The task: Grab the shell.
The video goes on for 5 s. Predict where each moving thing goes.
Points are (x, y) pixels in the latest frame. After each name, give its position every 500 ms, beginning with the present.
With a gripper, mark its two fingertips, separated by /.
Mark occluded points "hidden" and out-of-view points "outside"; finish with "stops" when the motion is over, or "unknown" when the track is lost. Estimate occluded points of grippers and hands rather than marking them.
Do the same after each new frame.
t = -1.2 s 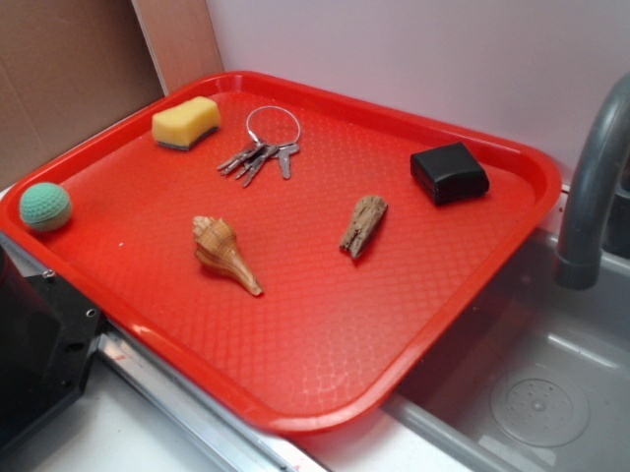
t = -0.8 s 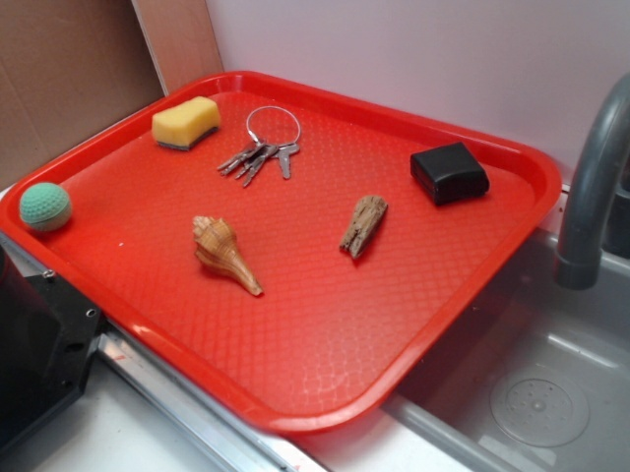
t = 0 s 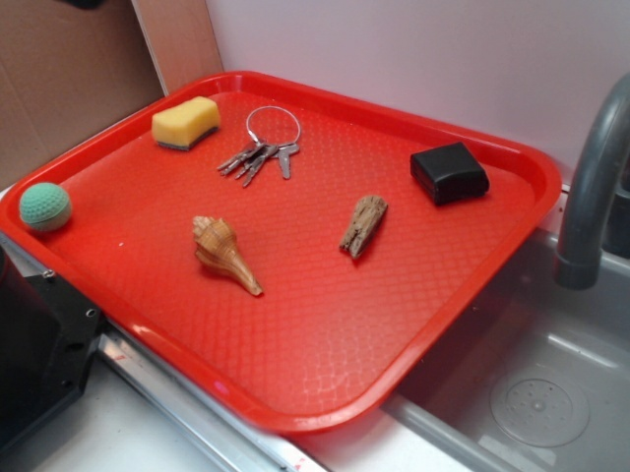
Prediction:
tan spiral seashell: (223, 253) (223, 253) (223, 253) (223, 253) (223, 253) (223, 253) (214, 253) (207, 254) (205, 256) (150, 148) (94, 40)
robot's right gripper: outside/(112, 22) (233, 68)/(249, 104) (278, 152)/(242, 197) (238, 125)/(184, 179) (237, 124)/(185, 178) (269, 235)/(208, 280) (243, 263)/(180, 305) (219, 255)/(162, 297) (218, 262)/(179, 295) (205, 220)/(177, 260) (90, 48)/(93, 75)

